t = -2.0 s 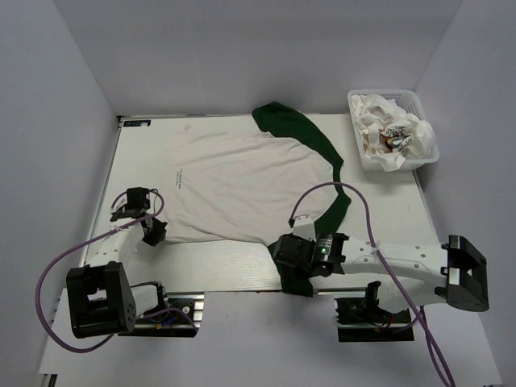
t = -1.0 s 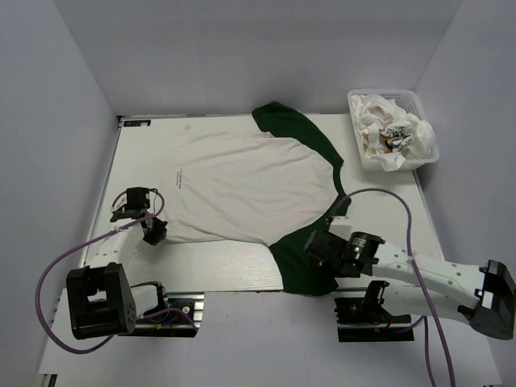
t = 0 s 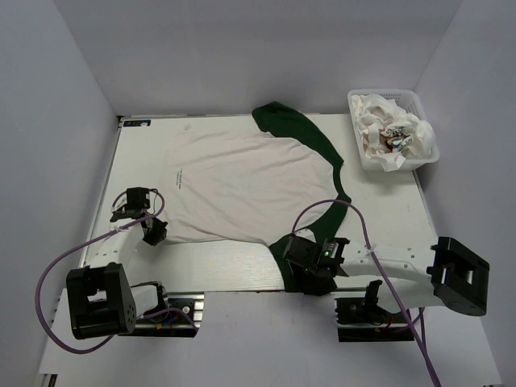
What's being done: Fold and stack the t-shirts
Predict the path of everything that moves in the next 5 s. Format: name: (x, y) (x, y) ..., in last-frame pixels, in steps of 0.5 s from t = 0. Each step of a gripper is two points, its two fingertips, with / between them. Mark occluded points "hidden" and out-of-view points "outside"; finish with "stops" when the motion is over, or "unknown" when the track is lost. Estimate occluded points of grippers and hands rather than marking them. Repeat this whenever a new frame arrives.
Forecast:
white t-shirt with green sleeves: (256, 192) (256, 186) (253, 175) (252, 169) (252, 168) (252, 168) (252, 168) (252, 168) (253, 169) (260, 202) (260, 202)
robot's left gripper: (163, 236)/(163, 236) (162, 231)/(162, 231) (160, 208)/(160, 208) (162, 193)/(162, 193) (153, 197)/(168, 178) (165, 209)/(180, 190) (165, 207)/(181, 188) (166, 204)/(181, 185) (169, 206)/(185, 188) (166, 244)/(184, 224) (154, 182)/(171, 162)
robot's right gripper: (300, 288)/(315, 282) (295, 257)/(295, 257) (299, 198)/(299, 198) (295, 169)/(295, 169) (280, 173)/(304, 169) (266, 193)/(287, 189) (275, 143)/(297, 141) (282, 181)/(304, 178) (289, 197)/(312, 198) (306, 236)/(330, 236) (292, 148)/(318, 151)

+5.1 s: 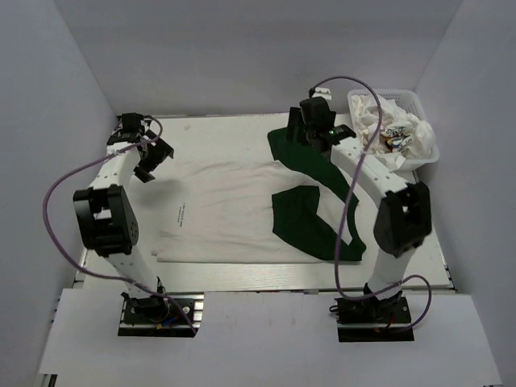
white t-shirt with green sleeves: (260, 202) (260, 202) (260, 202) (260, 202) (260, 202) (260, 204) (260, 206) (260, 218) (260, 227) stops
robot's left gripper: (154, 177)/(171, 158) (163, 166)/(177, 154) (174, 160)/(180, 155) (176, 161)/(176, 161) (176, 164)/(176, 164) (176, 168)/(176, 168) (172, 169)/(172, 169) (163, 186)/(163, 186) (157, 202)/(157, 202) (155, 214)/(156, 212) (148, 230)/(165, 210)
robot's right gripper: (292, 135)/(317, 137) (296, 124)/(318, 123) (298, 120)/(319, 119) (300, 115)/(320, 116) (296, 120)/(313, 122) (303, 123)/(303, 123) (313, 126)/(313, 126) (337, 157)/(337, 157) (342, 192)/(342, 192) (341, 215)/(341, 215) (333, 222)/(356, 229)

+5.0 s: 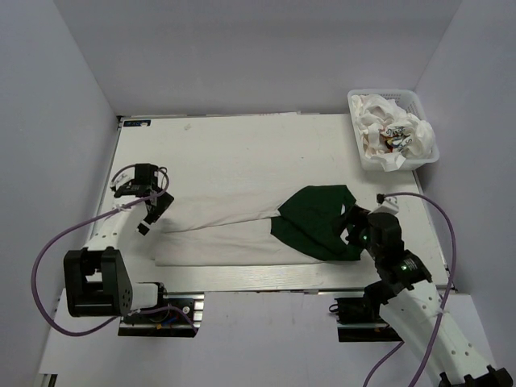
white t-shirt with green sleeves: (260, 228) (260, 228) (258, 220) (255, 211) (253, 207) (250, 204) (267, 193) (270, 191) stops
robot's left gripper: (148, 228)/(165, 207) (172, 218)/(191, 201) (182, 234)/(202, 218) (196, 247)/(219, 235) (211, 245)/(236, 245) (213, 255)/(239, 260) (275, 244)/(300, 248) (249, 242)/(275, 245) (232, 267)/(254, 267) (252, 268)/(254, 268) (253, 267)/(254, 267)
robot's right gripper: (332, 221)/(355, 228) (309, 211)/(331, 214) (298, 195)/(320, 198) (283, 158)/(304, 157) (295, 184)/(318, 185) (285, 177)/(307, 178) (277, 140)/(296, 141) (291, 135)/(314, 133) (303, 236)/(324, 238) (296, 262)/(315, 264) (308, 259)/(308, 259)

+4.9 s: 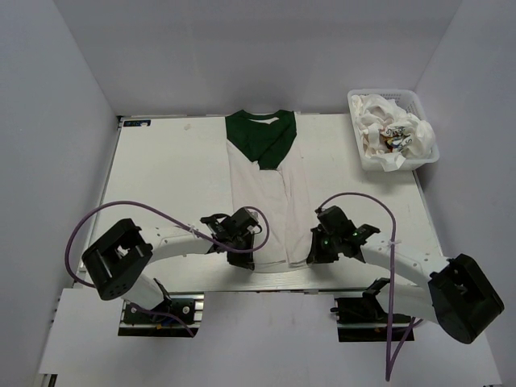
white t-shirt with green sleeves: (270, 191) (268, 180) (267, 168) (266, 161) (266, 160) (266, 160) (266, 160) (266, 160) (266, 160) (266, 160) (267, 175)
robot's left gripper: (253, 268)/(254, 268) (255, 228)/(256, 228) (246, 187)/(246, 187) (242, 179)/(244, 178) (207, 142)/(226, 130) (223, 214)/(243, 205) (235, 216)/(243, 213) (238, 212)/(246, 209) (220, 211)/(232, 208) (235, 204)/(235, 204) (233, 227)/(233, 227)
robot's right gripper: (308, 261)/(308, 261) (300, 218)/(300, 218) (289, 174)/(289, 174) (287, 162)/(287, 162) (278, 132)/(300, 136) (294, 197)/(315, 200) (296, 198)/(312, 201) (299, 200)/(302, 200) (300, 199)/(303, 200) (300, 199)/(302, 199) (308, 219)/(308, 219)

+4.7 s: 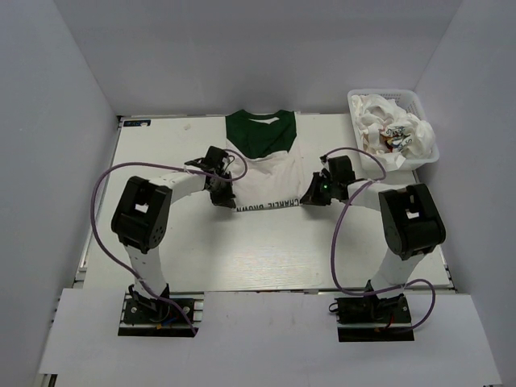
white t-shirt with green sleeves: (266, 160) (267, 185) (267, 178) (267, 172) (267, 167) (267, 168) (267, 168) (267, 168) (267, 168) (234, 162) (197, 156)
robot's left gripper: (235, 207)/(235, 207) (236, 221)/(236, 221) (235, 181)/(235, 181) (231, 154)/(231, 154) (230, 143)/(230, 143) (221, 145)/(240, 137) (234, 159)/(253, 153) (229, 176)/(249, 171) (217, 173)/(239, 169) (232, 167)/(233, 167) (178, 158)/(178, 158)
robot's right gripper: (302, 201)/(302, 201) (311, 213)/(311, 213) (307, 177)/(307, 177) (302, 150)/(302, 150) (298, 137)/(298, 137) (285, 138)/(302, 145) (281, 139)/(299, 144) (278, 155)/(294, 162) (289, 156)/(308, 160) (306, 171)/(328, 175) (322, 175)/(346, 179)

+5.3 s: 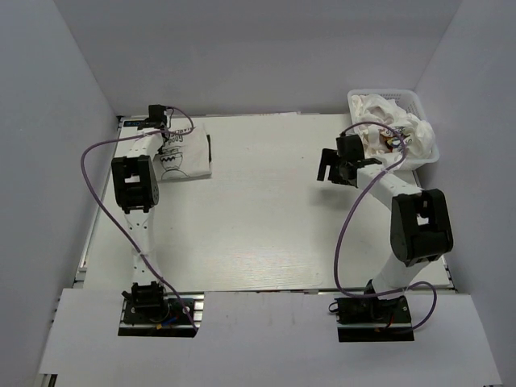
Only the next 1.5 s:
white t-shirt with green sleeves: (176, 152) (161, 146) stops
robot's left gripper: (145, 154)/(145, 154) (129, 140)/(129, 140) (107, 130)/(128, 134) (140, 101)/(170, 97)

